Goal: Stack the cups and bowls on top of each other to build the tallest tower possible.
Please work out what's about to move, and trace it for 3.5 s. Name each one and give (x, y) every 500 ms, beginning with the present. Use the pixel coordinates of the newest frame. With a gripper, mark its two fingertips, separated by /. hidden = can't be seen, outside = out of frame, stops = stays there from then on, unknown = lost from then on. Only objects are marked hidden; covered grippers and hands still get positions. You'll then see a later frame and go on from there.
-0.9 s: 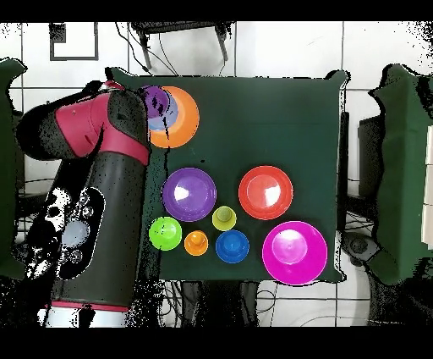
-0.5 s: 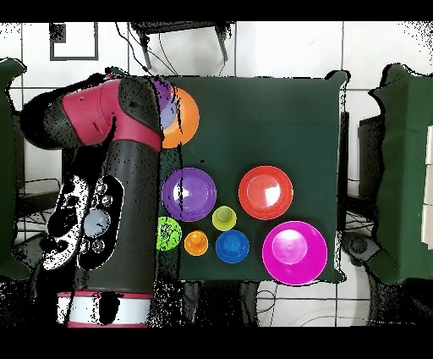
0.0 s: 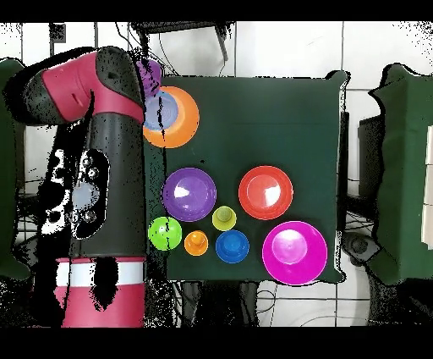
purple cup: (146, 77) (134, 80) (134, 83) (139, 84) (145, 89) (152, 96) (157, 100) (161, 104)
gripper: (134, 67)/(134, 67) (115, 69)/(115, 69) (121, 76)/(121, 76) (125, 76)/(125, 76) (131, 81)/(131, 81) (141, 89)/(141, 89) (147, 93)/(147, 93) (151, 96)/(151, 96)

